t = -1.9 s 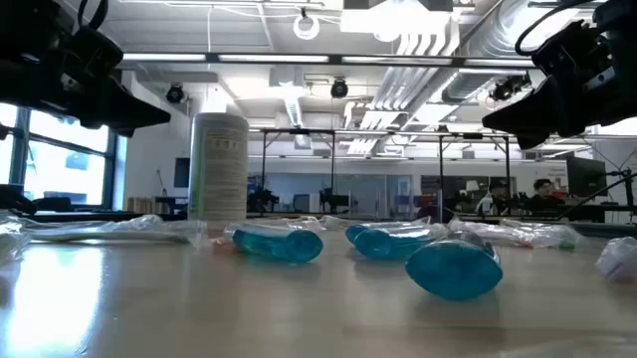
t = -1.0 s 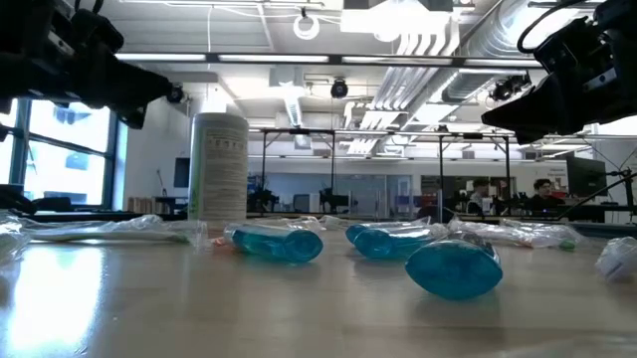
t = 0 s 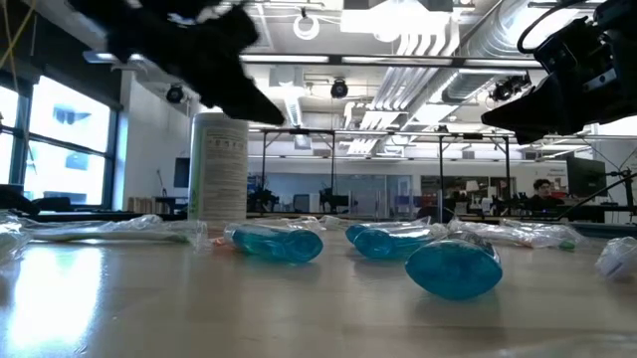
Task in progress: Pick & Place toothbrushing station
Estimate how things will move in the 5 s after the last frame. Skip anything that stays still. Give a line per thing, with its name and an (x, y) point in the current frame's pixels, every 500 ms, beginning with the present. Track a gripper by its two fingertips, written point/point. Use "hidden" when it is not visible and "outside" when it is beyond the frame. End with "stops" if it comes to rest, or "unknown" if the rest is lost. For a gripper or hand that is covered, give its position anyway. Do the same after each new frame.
small blue mouthwash bottle: (372, 235) (372, 235) (372, 235) (372, 235) (370, 235) (367, 234) (363, 232) (365, 183) (389, 117) (394, 100) (393, 96)
robot's left gripper: (289, 127)/(287, 123) (354, 176)/(356, 175) (356, 192)/(360, 189) (371, 217)/(383, 211) (383, 237)/(396, 227) (384, 246)/(397, 231) (384, 245)/(387, 241) (377, 192)/(379, 190) (407, 104)/(409, 103) (410, 88)/(412, 89) (407, 84)/(409, 86)
robot's right gripper: (483, 122)/(482, 122) (483, 132)/(483, 132) (482, 135)/(482, 135) (482, 133)/(481, 133) (481, 132)/(481, 132) (481, 133)/(481, 133) (481, 133)/(481, 133) (479, 123)/(479, 123) (481, 68)/(470, 83) (435, 62)/(429, 74) (419, 74)/(415, 84)

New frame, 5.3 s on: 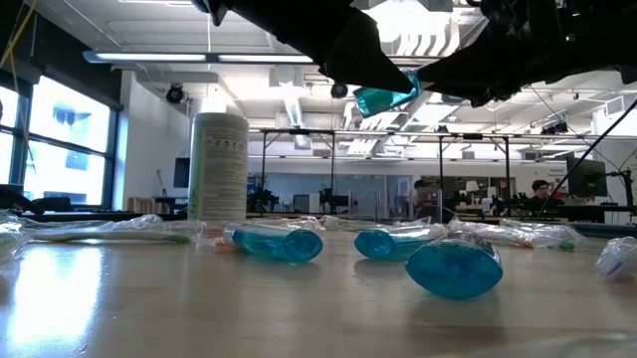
small blue mouthwash bottle: (392, 93) (395, 98) (401, 107) (410, 85) (402, 91) (395, 146) (398, 184) (397, 200) stops
robot's left gripper: (407, 85)/(409, 87) (406, 84)/(413, 89) (347, 74)/(344, 89) (263, 99)/(259, 106) (249, 145)/(249, 149) (244, 153)/(243, 156) stops
robot's right gripper: (418, 78)/(416, 83) (419, 81)/(417, 86) (425, 92)/(425, 95) (421, 59)/(425, 62) (406, 72)/(412, 75) (397, 143)/(404, 144) (398, 167)/(405, 168) (397, 189)/(403, 189) (398, 191)/(405, 191) (395, 190)/(408, 190) (393, 146)/(406, 148)

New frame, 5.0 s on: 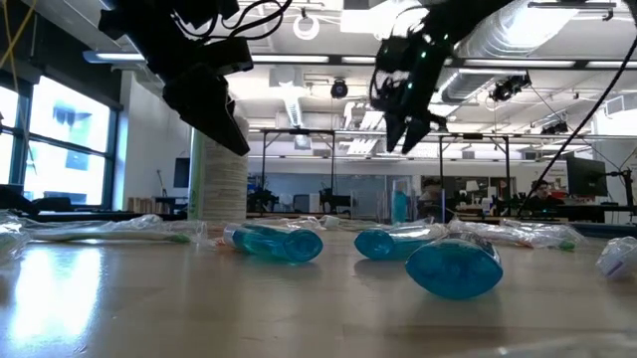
wrapped blue toothbrush: (520, 228) (520, 228) (520, 228) (520, 228) (520, 228) (516, 221) (498, 186) (462, 144) (396, 92) (375, 83) (378, 82)
robot's left gripper: (249, 151)/(245, 153) (242, 156)/(236, 159) (234, 171)/(224, 174) (244, 165)/(235, 166) (242, 166)/(237, 163) (244, 166)/(237, 159) (251, 166)/(240, 155) (296, 113)/(281, 125) (321, 1)/(306, 30) (339, 43)/(329, 86) (348, 60)/(345, 97)
robot's right gripper: (393, 146)/(406, 148) (462, 107)/(477, 111) (516, 139)/(530, 135) (527, 200)/(546, 194) (523, 224)/(545, 218) (528, 238)/(539, 236) (518, 213)/(519, 213) (434, 123)/(434, 125) (375, 93)/(376, 95) (352, 77)/(352, 79) (356, 85)/(357, 87)

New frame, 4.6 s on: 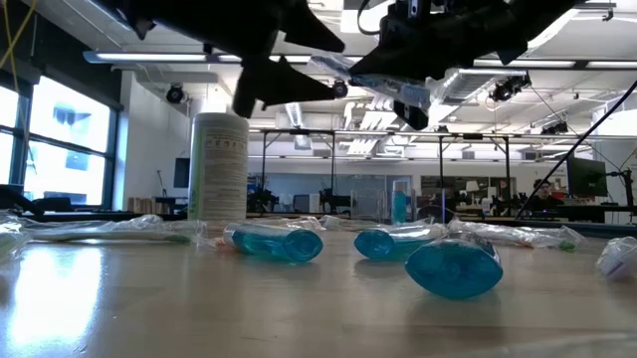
wrapped blue toothbrush: (371, 82) (380, 82) (389, 83) (383, 93) (367, 106) hidden hidden (313, 2) (318, 3) (329, 33) (390, 74)
robot's left gripper: (346, 47)/(338, 92) (349, 62)/(346, 93) (341, 91)/(340, 95) (332, 103)/(332, 104) (304, 101)/(304, 102) (295, 6)/(294, 5) (287, 0)/outside (307, 41)/(307, 40) (311, 53)/(311, 52) (312, 60)/(309, 55) (315, 68)/(306, 47)
robot's right gripper: (352, 77)/(352, 79) (356, 86)/(356, 88) (357, 89)/(358, 91) (354, 55)/(353, 84) outside/(393, 17) (421, 13)/(412, 47) outside outside outside outside (406, 48)/(406, 49)

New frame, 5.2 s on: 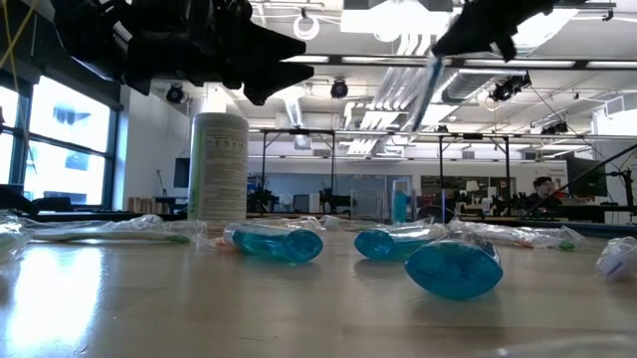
wrapped blue toothbrush: (428, 87) (440, 122) (426, 160) (427, 180) (421, 184) stops
robot's left gripper: (315, 70)/(306, 47) (314, 78)/(304, 59) (310, 94)/(299, 78) (310, 95)/(299, 78) (308, 101)/(297, 85) (308, 103)/(297, 86) (288, 129)/(277, 137) (290, 166)/(280, 174) (296, 193)/(282, 203) (302, 222)/(289, 232) (295, 237)/(286, 242)
robot's right gripper: (436, 54)/(437, 55) (439, 99)/(439, 99) (427, 132)/(427, 133) (421, 152)/(422, 152) (415, 163)/(419, 164) (412, 127)/(425, 132) (425, 25)/(417, 50) outside/(426, 28) (432, 21)/(420, 51) (413, 24)/(401, 56) (423, 10)/(408, 45)

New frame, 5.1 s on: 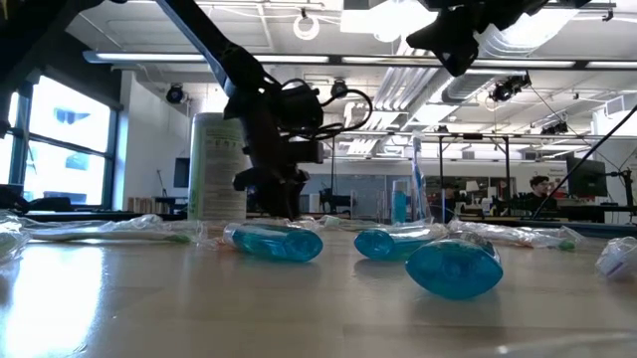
wrapped pale toothbrush: (283, 223) (282, 221) (299, 161) (329, 95) (329, 79) (335, 89) (350, 100) (377, 112) (376, 130) (375, 146) (375, 158)
robot's left gripper: (293, 239)/(286, 242) (288, 233)/(288, 233) (321, 158)/(321, 158) (355, 73)/(355, 73) (338, 48)/(338, 48) (344, 83)/(344, 83) (361, 74)/(361, 74) (386, 88)/(386, 88) (385, 105)/(385, 105) (386, 122)/(386, 122) (386, 134)/(386, 134)
robot's right gripper: (429, 7)/(412, 43) (462, 73)/(456, 99) (458, 85)/(461, 105) (461, 107)/(470, 124) (451, 102)/(461, 121) (450, 102)/(460, 119) (451, 103)/(459, 118) (449, 102)/(457, 114) stops

